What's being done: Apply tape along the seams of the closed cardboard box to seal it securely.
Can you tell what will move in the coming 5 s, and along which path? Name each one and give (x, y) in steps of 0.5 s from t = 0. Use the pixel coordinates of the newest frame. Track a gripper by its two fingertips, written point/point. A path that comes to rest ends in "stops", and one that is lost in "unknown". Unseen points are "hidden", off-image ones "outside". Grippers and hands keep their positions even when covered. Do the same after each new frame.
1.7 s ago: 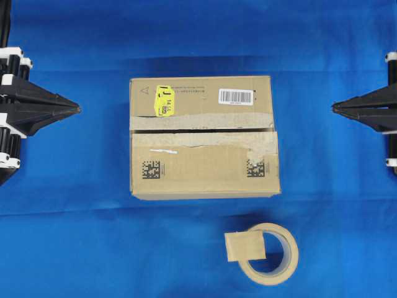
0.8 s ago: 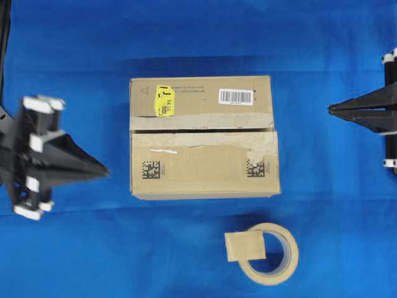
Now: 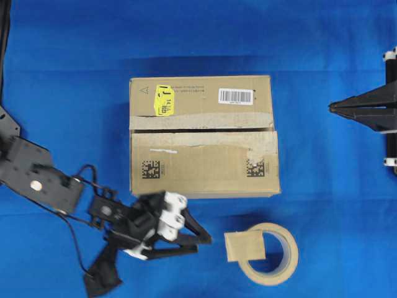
piece of tan tape: (245, 246) (245, 246) (246, 244) (246, 241) (246, 237) (245, 217) (235, 168) (218, 131) (208, 132) (202, 132) (201, 132)
robot's left gripper: (209, 242)/(193, 252) (229, 250)/(211, 255) (233, 242)/(224, 245) (228, 243)/(226, 244) (234, 246)/(232, 247) (238, 209)/(236, 210) (226, 156)/(224, 157) (211, 117)/(210, 119) (192, 123)/(191, 125) (181, 127)/(180, 128) (180, 127)/(179, 129)
robot's right gripper: (341, 115)/(340, 110) (339, 116)/(339, 110) (338, 117)/(337, 112) (337, 119)/(337, 113) (338, 121)/(337, 116) (338, 122)/(337, 116) (336, 123)/(335, 117) (330, 125)/(330, 119) (327, 126)/(326, 121) (316, 128)/(316, 122) (279, 129)/(279, 124)

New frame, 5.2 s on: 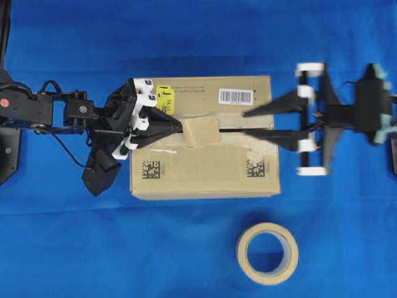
robot's left gripper: (180, 127)/(179, 129) (180, 127)/(179, 129) (180, 127)/(179, 129) (177, 129)/(176, 130) (178, 129)/(177, 130) (181, 122)/(166, 138) (178, 114)/(167, 134) (184, 102)/(181, 132) (185, 123)/(185, 125) (197, 125)/(197, 128) (189, 126)/(189, 128)
robot's right gripper: (257, 139)/(255, 112) (221, 142)/(220, 109) (213, 147)/(214, 120) (211, 146)/(212, 120) (214, 144)/(216, 119) (214, 143)/(217, 119) (215, 143)/(217, 119) (218, 138)/(220, 107) (217, 114)/(217, 110) (197, 120)/(197, 117) (203, 125)/(203, 122)

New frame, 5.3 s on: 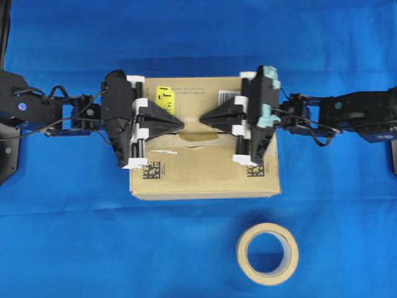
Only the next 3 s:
robot's left gripper: (176, 127)/(176, 129) (177, 121)/(177, 123) (192, 135)/(192, 138) (191, 145)/(191, 147) (176, 148)/(176, 151) (179, 144)/(179, 147) (144, 124)/(144, 127)
robot's right gripper: (214, 126)/(214, 123) (223, 120)/(223, 116) (204, 124)/(205, 120) (201, 138)/(201, 134) (216, 149)/(217, 145) (228, 152)/(228, 149) (276, 137)/(276, 132)

